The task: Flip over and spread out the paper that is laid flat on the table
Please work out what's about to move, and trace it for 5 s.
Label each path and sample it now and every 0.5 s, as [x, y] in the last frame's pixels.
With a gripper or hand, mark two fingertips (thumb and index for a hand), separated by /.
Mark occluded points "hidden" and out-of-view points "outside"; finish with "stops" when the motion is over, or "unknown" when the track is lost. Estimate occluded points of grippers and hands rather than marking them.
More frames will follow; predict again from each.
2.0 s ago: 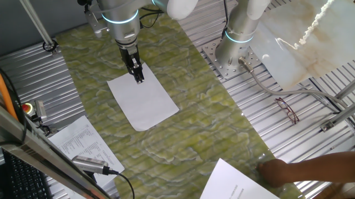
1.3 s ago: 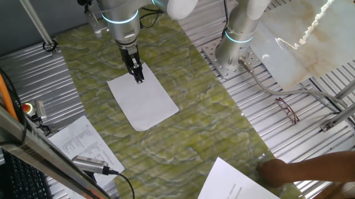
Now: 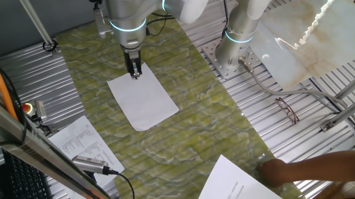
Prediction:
white paper with printed title: [236, 187] [233, 187] [223, 189] [214, 191] stops
human hand: [260, 172]/[258, 165] [256, 170]/[252, 162] [209, 151]/[203, 138] [170, 130]/[168, 121] [160, 128]/[160, 122] [158, 128]/[159, 120] [157, 128]/[159, 120] [157, 128]/[160, 121] [158, 129]/[160, 122] stops

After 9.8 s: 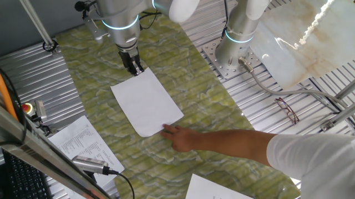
blank white paper sheet: [147, 103] [147, 103] [147, 103] [147, 103] [147, 103] [148, 104] [150, 106] [152, 107] [153, 109] [153, 109] [155, 111]
human hand: [161, 133]/[163, 125] [161, 133]/[163, 125] [161, 133]/[163, 125] [161, 133]/[163, 126] [161, 134]/[164, 126] [162, 135]/[165, 127] [164, 137]/[167, 129] [166, 138]/[168, 131] [167, 139]/[169, 132] [167, 140]/[170, 133] [169, 141]/[171, 134]
gripper: [134, 75]/[134, 75] [127, 78]/[127, 78] [120, 78]/[118, 77] [118, 82]/[116, 80] [115, 84]/[112, 81] [115, 87]/[112, 85] [116, 91]/[112, 90] [120, 96]/[112, 94] [119, 96]/[115, 96] [120, 97]/[116, 97] [122, 97]/[118, 97]

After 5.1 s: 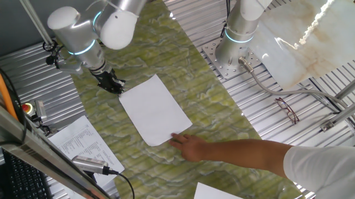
blank white paper sheet: [155, 111] [149, 109] [141, 102] [134, 94] stops
white paper with printed title: [214, 196] [214, 197] [215, 197] [216, 196] [252, 193] [302, 187] hidden hidden [257, 197] hidden hidden
human hand: [169, 142]/[171, 134] [172, 144]/[173, 137] [180, 156]/[175, 146] [209, 176]/[197, 162] outside outside outside [288, 190]/[281, 178] [281, 195]/[275, 174] [278, 196]/[270, 171] [277, 196]/[268, 170]
gripper: [122, 97]/[119, 96] [117, 88]/[117, 88] [107, 77]/[107, 77] [109, 69]/[109, 69] [111, 67]/[111, 67] [112, 66]/[112, 66] [114, 65]/[114, 65] [115, 64]/[115, 64] [115, 64]/[115, 64] [119, 66]/[119, 66] [122, 67]/[122, 67]

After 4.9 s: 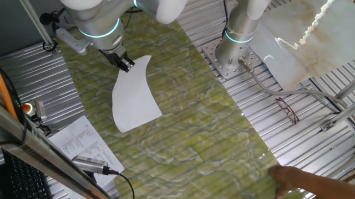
blank white paper sheet: [134, 95] [134, 95] [135, 99] [135, 102] [135, 105] [135, 108] [135, 110] [135, 110] [135, 110] [137, 106] [139, 102]
gripper: [122, 67]/[122, 67] [124, 67]/[124, 67] [126, 72]/[126, 72] [127, 73]/[127, 73] [127, 76]/[127, 76] [127, 79]/[127, 79] [127, 81]/[127, 81] [127, 80]/[127, 80] [127, 81]/[127, 81] [131, 83]/[131, 83] [137, 78]/[137, 78]

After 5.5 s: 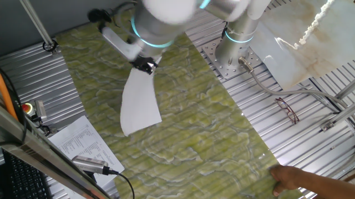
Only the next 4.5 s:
blank white paper sheet: [141, 98] [134, 88] [127, 86] [126, 93] [127, 94] [129, 95] [130, 96] [136, 99] [141, 102] [140, 105]
gripper: [134, 66]/[134, 66] [131, 55]/[131, 55] [129, 53]/[129, 53] [135, 66]/[135, 66] [139, 71]/[139, 71] [145, 79]/[145, 79] [149, 87]/[149, 87] [151, 98]/[151, 98] [152, 102]/[152, 102] [148, 110]/[148, 110]

